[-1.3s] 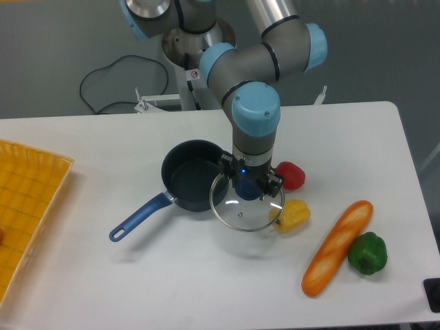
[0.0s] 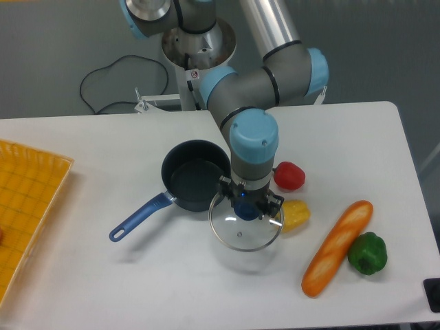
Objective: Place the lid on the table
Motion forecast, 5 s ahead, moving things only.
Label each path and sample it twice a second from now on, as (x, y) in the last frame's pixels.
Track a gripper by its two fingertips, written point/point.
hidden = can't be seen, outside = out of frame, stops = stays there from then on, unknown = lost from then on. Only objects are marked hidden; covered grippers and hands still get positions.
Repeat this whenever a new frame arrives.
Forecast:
glass lid with blue knob: (245, 219) (238, 230) (236, 240) (237, 245) (236, 248) stops
gripper: (260, 214)/(239, 205) (249, 227)/(229, 218) (248, 238)/(228, 230) (249, 243)/(229, 235) (249, 247)/(229, 239) (247, 248)/(227, 240) (247, 248)/(227, 240) (247, 249)/(227, 240) (247, 249)/(227, 240) (248, 250)/(226, 241) (250, 251)/(222, 239)

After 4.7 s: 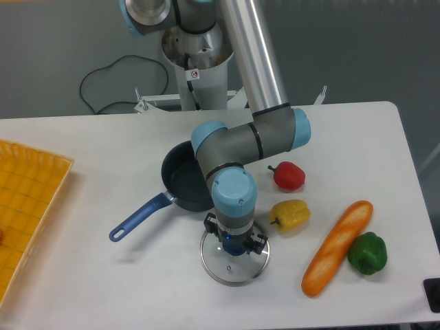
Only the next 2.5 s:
gripper: (248, 251)/(223, 239) (250, 251)/(222, 238) (252, 251)/(219, 236) (252, 239)/(218, 225) (262, 216)/(227, 204) (266, 212)/(230, 199)

